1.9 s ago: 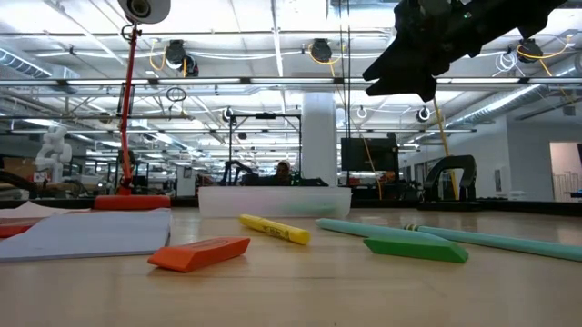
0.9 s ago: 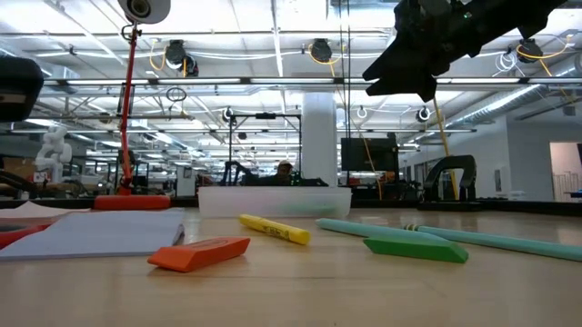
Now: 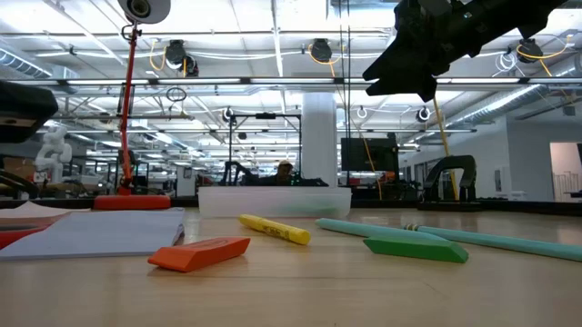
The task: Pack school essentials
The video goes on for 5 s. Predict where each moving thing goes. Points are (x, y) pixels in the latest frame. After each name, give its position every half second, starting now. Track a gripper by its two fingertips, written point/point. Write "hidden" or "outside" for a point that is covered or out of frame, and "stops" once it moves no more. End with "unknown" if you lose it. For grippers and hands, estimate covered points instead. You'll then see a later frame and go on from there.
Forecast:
red scissors: (7, 237) (27, 236) (54, 213) (108, 140) (172, 65) (217, 60) (254, 97) (269, 117) (271, 136) (273, 155) (274, 161)
pale lavender notepad: (103, 233) (129, 233) (157, 235) (175, 237) stops
orange-red eraser: (199, 253) (200, 254) (219, 256) (246, 259) stops
black pencil with pink eraser cap: hidden hidden (6, 227) (27, 172) (53, 179) (52, 241) stops
robot's left gripper: outside outside outside (105, 98)/(98, 99) outside (239, 24)/(238, 24) (286, 66)/(286, 65) (293, 87)/(294, 86) (303, 125)/(305, 125) (302, 136)/(304, 135) (301, 138)/(303, 138)

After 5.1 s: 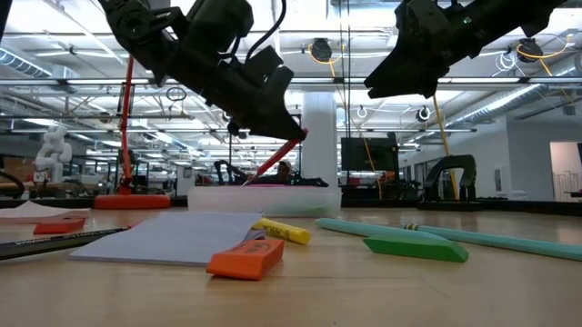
red scissors: (274, 162) (275, 163) (284, 202) stops
robot's left gripper: (302, 138)/(304, 137) (301, 142)/(304, 141) (299, 143)/(304, 141) (292, 107)/(295, 103) (244, 92)/(244, 87) (224, 67)/(221, 58) (217, 58)/(214, 48) (220, 48)/(217, 37) (221, 45)/(218, 34) (216, 43)/(213, 31) (222, 47)/(218, 37)
robot's right gripper: (366, 80)/(370, 89) (367, 82)/(371, 91) (367, 82)/(371, 91) (369, 84)/(372, 93) (381, 74)/(381, 87) (352, 86)/(348, 100) (377, 116)/(365, 126) (398, 136)/(381, 148) (426, 155)/(391, 158) (395, 157)/(371, 158) (386, 153)/(390, 169)

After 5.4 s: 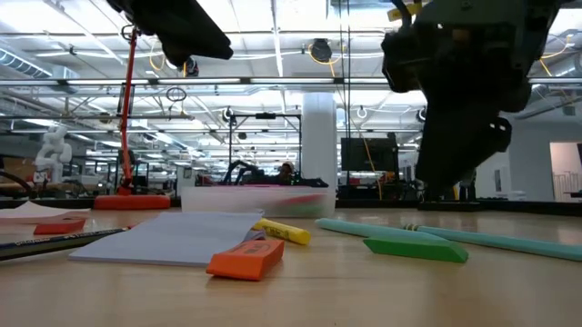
mint green pencil: (500, 242) (500, 242) (500, 242) (503, 239) (509, 232) (496, 158) (457, 62) (421, 9) (403, 2) (402, 2) (390, 12)
robot's left gripper: (232, 56)/(229, 48) (236, 61)/(235, 54) (243, 54)/(241, 46) (243, 54)/(241, 46) (243, 54)/(241, 46) (245, 54)/(244, 46) (285, 38)/(277, 8) (340, 16)/outside outside outside outside
robot's right gripper: (417, 177)/(428, 190) (406, 198)/(418, 209) (414, 234)/(425, 233) (433, 238)/(434, 237) (422, 223)/(422, 223) (371, 132)/(371, 133) (362, 13)/(361, 16) outside outside outside outside

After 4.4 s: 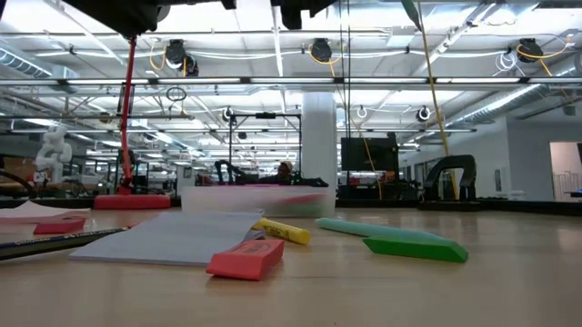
mint green pencil: (403, 2) (400, 2) (349, 50) (297, 99) (256, 141) (254, 162) (256, 202) stops
robot's left gripper: outside outside (332, 27)/(332, 26) (251, 91)/(251, 91) (245, 172)/(245, 172) (233, 179)/(234, 180) (233, 178)/(234, 181) (234, 177)/(235, 180) (246, 144)/(248, 145) (211, 122)/(209, 119) (107, 86)/(71, 55)

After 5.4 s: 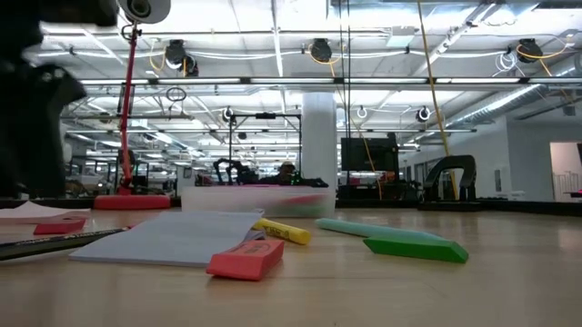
pale lavender notepad: (175, 237) (175, 237) (175, 237) (175, 237) (181, 239) (207, 248) stops
orange-red eraser: (246, 259) (246, 259) (246, 259) (246, 259) (257, 263) (300, 278) stops
black pencil with pink eraser cap: (52, 243) (52, 244) (52, 244) (52, 244) (55, 243) (75, 227) (121, 171) (201, 152) (264, 143) (259, 170) (254, 198)
robot's left gripper: (58, 195)/(7, 198) (43, 223)/(11, 226) (69, 203)/(51, 196) (69, 226)/(55, 224) (62, 253)/(54, 258) (76, 249)/(75, 249) (175, 145)/(175, 145) (268, 102)/(269, 102) (281, 146)/(281, 146) (268, 185)/(269, 186) (266, 184)/(270, 188)

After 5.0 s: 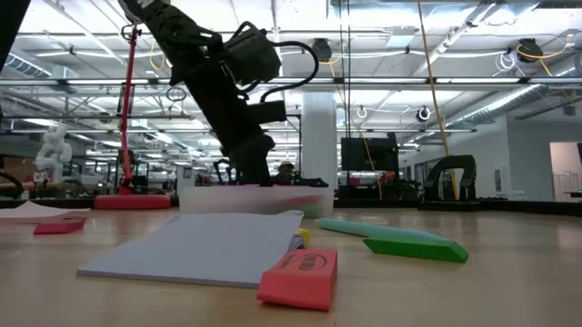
thick mint green pen: (384, 233) (384, 233) (384, 233) (384, 233) (386, 233) (394, 232) (395, 215) (385, 140) (375, 65) (387, 5) (414, 2)
robot's left gripper: (266, 184)/(270, 188) (270, 159)/(274, 162) (221, 127)/(224, 129) (187, 106)/(190, 105) (192, 94)/(195, 92) (193, 93)/(196, 91) (194, 93)/(196, 91) (196, 91)/(199, 88) (205, 73)/(207, 69) (242, 41)/(242, 35) (318, 21)/(318, 0)
robot's right gripper: outside outside (381, 25)/(377, 46) (345, 166)/(341, 164) (344, 221)/(349, 219) (365, 229)/(365, 226) (379, 231)/(378, 229) (378, 223)/(378, 222) (358, 102)/(357, 103) outside outside

